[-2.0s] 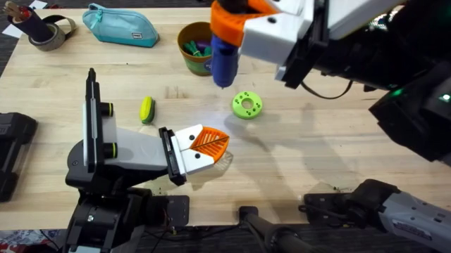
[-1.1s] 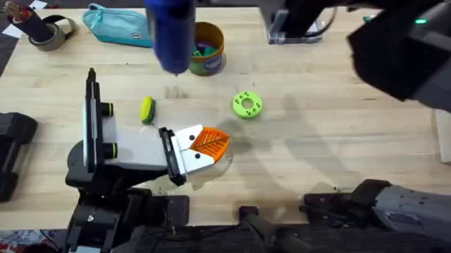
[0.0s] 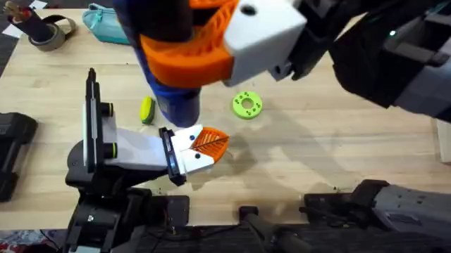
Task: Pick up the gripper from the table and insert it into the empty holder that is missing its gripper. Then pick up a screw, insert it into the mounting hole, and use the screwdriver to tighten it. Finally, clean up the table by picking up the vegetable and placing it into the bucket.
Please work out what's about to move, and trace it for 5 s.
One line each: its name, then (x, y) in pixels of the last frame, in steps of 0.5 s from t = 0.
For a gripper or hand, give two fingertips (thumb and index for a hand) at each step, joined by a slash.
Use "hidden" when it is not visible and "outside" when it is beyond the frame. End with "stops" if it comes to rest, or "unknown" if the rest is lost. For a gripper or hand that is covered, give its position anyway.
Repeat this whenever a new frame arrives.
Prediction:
blue electric screwdriver: (164, 42) (173, 65) (171, 65) (168, 70) (171, 76) (173, 80) (173, 80) (172, 81) (171, 82) (169, 79) (172, 61)
right gripper: (142, 48)/(147, 8) (162, 84)/(162, 52) (159, 86)/(161, 53) (157, 90)/(158, 59) (161, 95)/(161, 65) (163, 99)/(163, 70) (163, 99)/(163, 70) (162, 99)/(162, 70) (161, 98)/(161, 70) (159, 94)/(159, 67) (147, 79)/(150, 53)

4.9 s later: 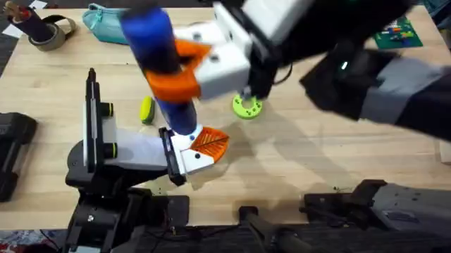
blue electric screwdriver: (162, 68) (211, 32) (256, 41) (283, 58) (294, 76) (299, 83) stops
left gripper: (228, 136)/(229, 138) (228, 136)/(229, 138) (228, 136)/(229, 138) (228, 136)/(229, 138) (228, 136)/(229, 138) (212, 118)/(221, 121) (184, 88)/(208, 93) (156, 58)/(194, 65) (145, 47)/(188, 55) (145, 50)/(187, 57) (142, 55)/(183, 61)
right gripper: (147, 79)/(150, 53) outside (253, 51)/(271, 28) (261, 63)/(275, 41) (274, 81)/(284, 63) (283, 81)/(298, 67) (290, 69)/(316, 60) (296, 57)/(334, 53) (301, 53)/(343, 50) (303, 55)/(345, 50) (309, 60)/(351, 53)

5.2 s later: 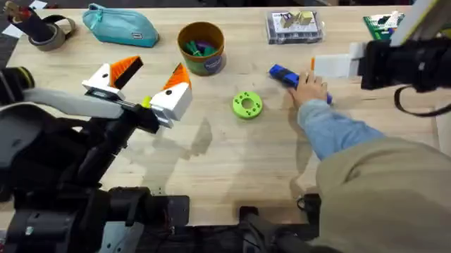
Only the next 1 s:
blue electric screwdriver: (301, 84) (295, 160) hidden
left gripper: (140, 58)/(180, 63) (134, 64)/(174, 67) (128, 69)/(168, 71)
right gripper: (312, 63)/(354, 56) (319, 72)/(360, 65) (325, 79)/(364, 72)
hand on the right: (288, 89)/(304, 72) (284, 172)/(280, 150) outside

